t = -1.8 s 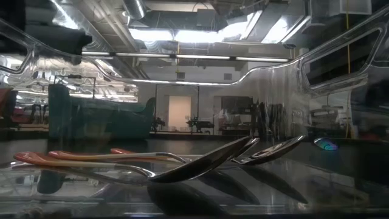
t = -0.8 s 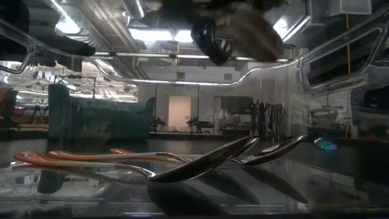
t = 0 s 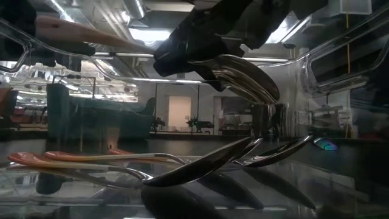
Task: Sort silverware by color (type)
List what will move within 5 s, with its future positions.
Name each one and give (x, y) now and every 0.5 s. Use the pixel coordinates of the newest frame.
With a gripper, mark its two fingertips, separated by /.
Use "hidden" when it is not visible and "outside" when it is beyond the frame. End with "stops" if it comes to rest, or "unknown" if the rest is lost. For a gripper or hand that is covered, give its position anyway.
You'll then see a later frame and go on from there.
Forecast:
metal spoon with orange and cream handle: (170, 57) (170, 57) (125, 161) stops
robot's right gripper: (159, 66)/(159, 66) (159, 63)/(159, 67) (158, 57)/(158, 72) (158, 57)/(158, 72) outside outside (311, 24)/(308, 28) (317, 89)/(321, 91) (315, 120)/(320, 121) (318, 132)/(324, 132) (313, 141)/(319, 142)

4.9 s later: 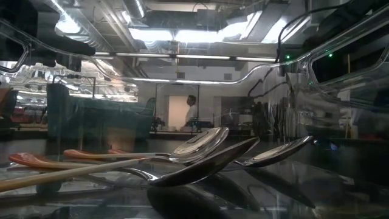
robot's right gripper: (313, 140)/(319, 141) (318, 143)/(324, 143) (317, 142)/(324, 142) (318, 138)/(325, 138) (322, 139)/(329, 139) (323, 145)/(330, 145) (320, 147)/(326, 147) (322, 146)/(322, 146) (314, 144)/(314, 144) (285, 109)/(285, 109) (297, 69)/(297, 69)

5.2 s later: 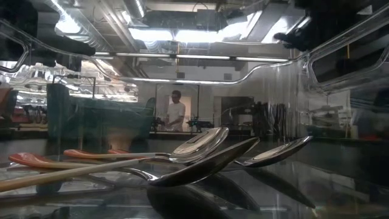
robot's right gripper: (320, 60)/(320, 60) outside outside outside outside outside outside outside outside outside outside

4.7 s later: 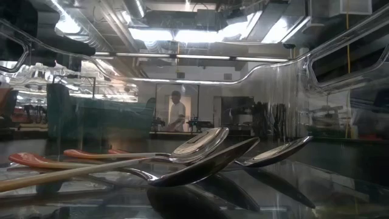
robot's right gripper: outside outside outside outside outside outside outside outside outside (327, 18)/(327, 18) (319, 38)/(319, 38)

